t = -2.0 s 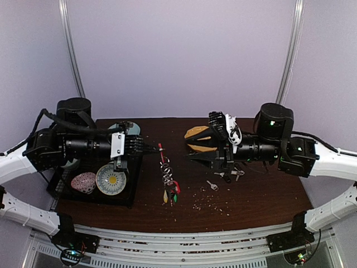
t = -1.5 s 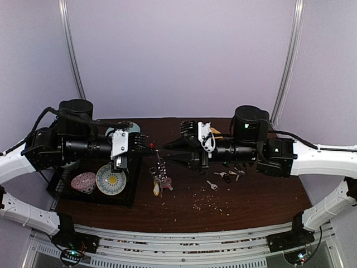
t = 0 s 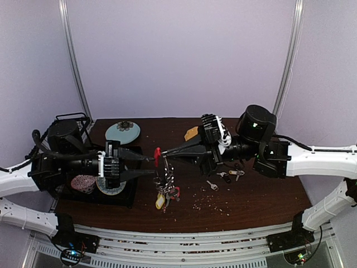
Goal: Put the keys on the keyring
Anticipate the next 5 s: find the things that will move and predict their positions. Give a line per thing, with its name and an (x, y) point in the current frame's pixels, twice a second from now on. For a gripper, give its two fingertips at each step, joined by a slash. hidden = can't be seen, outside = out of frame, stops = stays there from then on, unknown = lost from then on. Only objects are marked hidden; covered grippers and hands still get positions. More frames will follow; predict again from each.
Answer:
keyring bunch with red handle and coloured tags: (165, 181) (166, 180) (167, 179) (162, 175) (147, 174) (150, 180) (157, 183) (154, 179) (152, 180) (159, 183) (164, 187)
single silver key: (213, 185) (213, 185) (213, 185) (213, 185) (213, 185) (213, 185) (213, 185) (213, 185) (212, 185) (212, 184) (204, 182)
left gripper: (152, 159)/(156, 172) (156, 152)/(158, 163) (161, 146)/(161, 154) (160, 150)/(160, 152) (150, 156)/(149, 158) (155, 163)/(155, 165) (156, 164)/(156, 166) (153, 161)/(153, 163) (153, 162)/(153, 164) (154, 162)/(154, 164) (157, 166)/(157, 168)
right gripper: (162, 152)/(163, 155) (162, 150)/(163, 153) (162, 149)/(162, 151) (165, 145)/(165, 150) (184, 140)/(184, 156) (198, 146)/(201, 154) (209, 165)/(214, 170) (213, 184)/(217, 189) (212, 186)/(215, 190) (213, 181)/(215, 184) (206, 176)/(207, 178)

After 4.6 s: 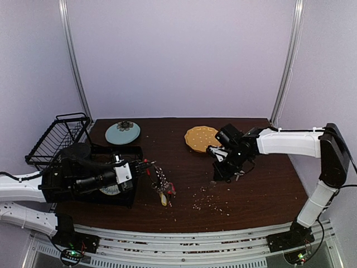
keyring bunch with red handle and coloured tags: (162, 183) (165, 188) (165, 188) (171, 186) (166, 182) (167, 183) (169, 184) (165, 180) (164, 179) (165, 178) (165, 175)
single silver key: (213, 184) (200, 181) (183, 174) (171, 170) (170, 164) (173, 161) (182, 169) (175, 180) (171, 181) (169, 181) (168, 179)
left gripper: (154, 162)/(154, 164) (158, 168)/(158, 170) (163, 169)/(163, 172) (166, 164)/(166, 167) (167, 164)/(167, 166) (168, 164)/(168, 166) (167, 163)/(167, 165) (166, 161)/(166, 163) stops
right gripper: (214, 180)/(215, 181) (203, 175)/(204, 177) (184, 167)/(184, 169) (171, 163)/(171, 165) (169, 159)/(170, 161) (172, 155)/(172, 157) (182, 163)/(182, 165) (175, 176)/(176, 179) (172, 177)/(173, 179) (170, 177)/(171, 179) (169, 175)/(170, 178)

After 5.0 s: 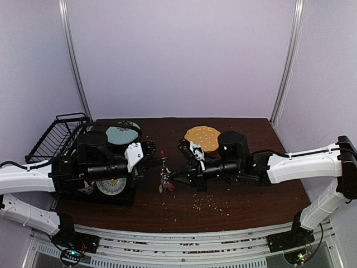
keyring bunch with red handle and coloured tags: (165, 175) (165, 178) (165, 178) (166, 181) (167, 180) (168, 181) (168, 180) (168, 179) (168, 181) (169, 181) (168, 184)
single silver key: (168, 179) (171, 174) (175, 162) (176, 157) (174, 159) (170, 160) (167, 161) (166, 160) (167, 162) stops
right gripper: (169, 175)/(170, 178) (172, 171)/(172, 174) (176, 162)/(177, 164) (177, 156)/(177, 159) (175, 158)/(176, 160) (171, 159)/(171, 161) stops

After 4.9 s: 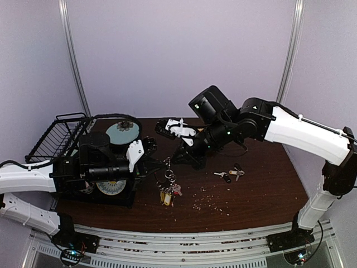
keyring bunch with red handle and coloured tags: (168, 184) (166, 185) (168, 182) (166, 183) (161, 183) (166, 181) (164, 184) (167, 190) (165, 189) (164, 188) (170, 190)
single silver key: (169, 162) (170, 164) (177, 161) (191, 175) (204, 216) (208, 212) stops
left gripper: (166, 164)/(166, 166) (165, 165)/(165, 167) (165, 164)/(165, 166) (164, 163)/(164, 165) (162, 160)/(162, 162) (162, 161)/(162, 163) (163, 163)/(163, 166) (165, 168)/(165, 171) (162, 167)/(162, 172) (160, 166)/(159, 173) (160, 164)/(162, 176)
right gripper: (170, 160)/(171, 162) (171, 161)/(171, 164) (177, 159)/(178, 161) (193, 172)/(193, 174) (206, 211)/(208, 213) (210, 207)/(213, 211) (205, 188)/(210, 193) (184, 154)/(184, 167) (174, 159)/(174, 167) (164, 163)/(165, 167) (166, 166)/(166, 168)

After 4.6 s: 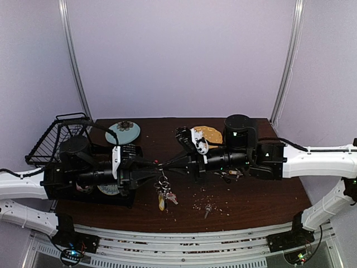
keyring bunch with red handle and coloured tags: (164, 188) (173, 190) (170, 190) (169, 189) (167, 188) (165, 188) (168, 190) (175, 192) (182, 195) (213, 175) (243, 167)
left gripper: (160, 165)/(158, 173) (160, 163)/(164, 177) (165, 166)/(166, 172) (165, 166)/(165, 169) (163, 165)/(163, 167) (162, 166)/(162, 169) (161, 167)/(162, 172) (159, 167)/(161, 176) (157, 166)/(160, 179) (178, 174)/(181, 185) (199, 184)/(199, 194)
right gripper: (161, 165)/(162, 167) (167, 166)/(168, 169) (167, 165)/(168, 168) (165, 164)/(165, 167) (162, 162)/(163, 165) (164, 160)/(164, 167) (169, 160)/(168, 169) (175, 165)/(175, 170) (181, 169)/(182, 171) (220, 153)/(220, 155) (247, 147)/(247, 150)

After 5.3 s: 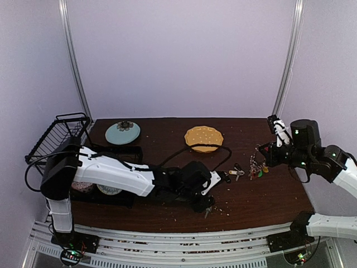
keyring bunch with red handle and coloured tags: (258, 164) (247, 168) (237, 170) (236, 170) (234, 172) (234, 173) (230, 178) (212, 204) (217, 201) (222, 196) (220, 195)
single silver key: (208, 210) (203, 212) (194, 214) (192, 214) (192, 214) (193, 216) (193, 217) (193, 216) (194, 217) stops
left gripper: (213, 203)/(206, 211) (204, 206)/(193, 213) (182, 203)/(173, 211) (179, 210)/(175, 215) (187, 213)/(184, 216) (189, 213)/(186, 217) (188, 210)/(185, 214) (186, 198)/(182, 202) (189, 207)/(186, 211) (192, 214)/(190, 218) (190, 216)/(189, 218)
right gripper: (258, 147)/(259, 150) (253, 150)/(254, 152) (245, 151)/(246, 153) (240, 153)/(241, 156) (240, 154)/(240, 156) (241, 153)/(241, 155) (238, 158)/(238, 160) (223, 178)/(223, 180) (224, 178)/(225, 180) stops

